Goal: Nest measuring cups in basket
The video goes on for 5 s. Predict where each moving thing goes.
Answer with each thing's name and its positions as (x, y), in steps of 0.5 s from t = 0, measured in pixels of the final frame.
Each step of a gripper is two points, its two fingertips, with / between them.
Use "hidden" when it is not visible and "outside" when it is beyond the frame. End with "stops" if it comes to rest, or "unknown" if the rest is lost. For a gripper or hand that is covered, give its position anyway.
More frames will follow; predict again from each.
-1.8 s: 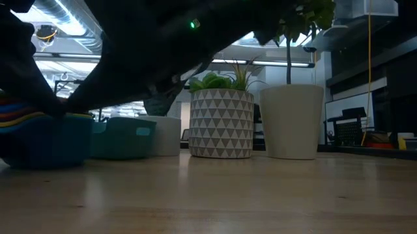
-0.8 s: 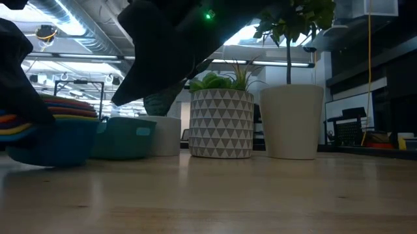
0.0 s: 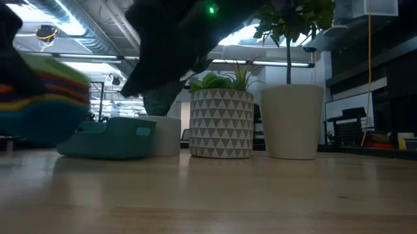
stack of colorful nested measuring cups: (36, 99) (43, 56) (46, 71) (61, 82) (73, 91) (81, 105) (84, 109) (89, 115) (86, 116) (84, 118) (83, 121)
robot's left gripper: (39, 108)/(44, 99) (49, 66)/(52, 59) (46, 84)/(49, 77) (68, 65)/(70, 58) (82, 79)/(84, 71) (90, 99)/(93, 92) (91, 104)/(95, 95) (89, 105)/(93, 95) (82, 115)/(92, 93) (74, 121)/(85, 98) (62, 114)/(74, 92)
robot's right gripper: (127, 103)/(131, 102) (128, 97)/(131, 96) (125, 95)/(128, 94) (129, 98)/(132, 97) stops

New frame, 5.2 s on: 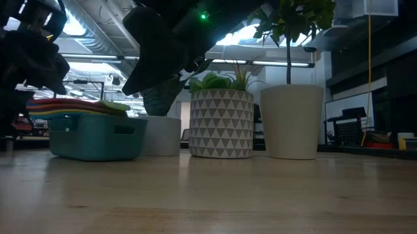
robot's left gripper: (50, 116)/(63, 94) (29, 108)/(44, 85) (11, 115)/(27, 92) (24, 115)/(40, 92) (18, 115)/(33, 92) (18, 115)/(33, 92) (20, 114)/(35, 91) (20, 114)/(35, 91) (20, 113)/(36, 90) (20, 113)/(36, 89) outside
robot's right gripper: (129, 98)/(132, 97) (133, 102)/(136, 101) (144, 113)/(146, 112) (128, 106)/(131, 106) (153, 98)/(156, 96) (137, 124)/(140, 123) (91, 102)/(95, 103) (122, 75)/(125, 76) (99, 116)/(103, 115) (70, 100)/(75, 101) (117, 49)/(119, 52)

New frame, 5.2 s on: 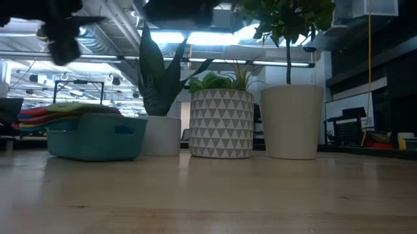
robot's left gripper: (105, 14)/outside (126, 2)/outside (108, 17)/(108, 12) (111, 31)/(112, 27) (108, 42)/(113, 41) (115, 72)/(117, 69) stops
robot's right gripper: (147, 23)/(148, 27) outside outside (282, 11)/(279, 15) (299, 43)/(297, 46) (317, 65)/(314, 67) (334, 65)/(330, 68) (337, 62)/(333, 65) (324, 67)/(322, 70) (330, 45)/(327, 49) (335, 38)/(332, 41)

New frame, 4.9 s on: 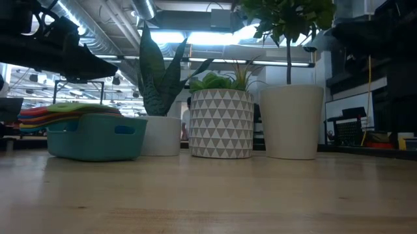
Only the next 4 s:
robot's left gripper: (115, 73)/(117, 69) (115, 72)/(117, 69) (117, 71)/(116, 66) (114, 69)/(108, 64) stops
robot's right gripper: (335, 36)/(332, 39) (323, 69)/(322, 71) stops

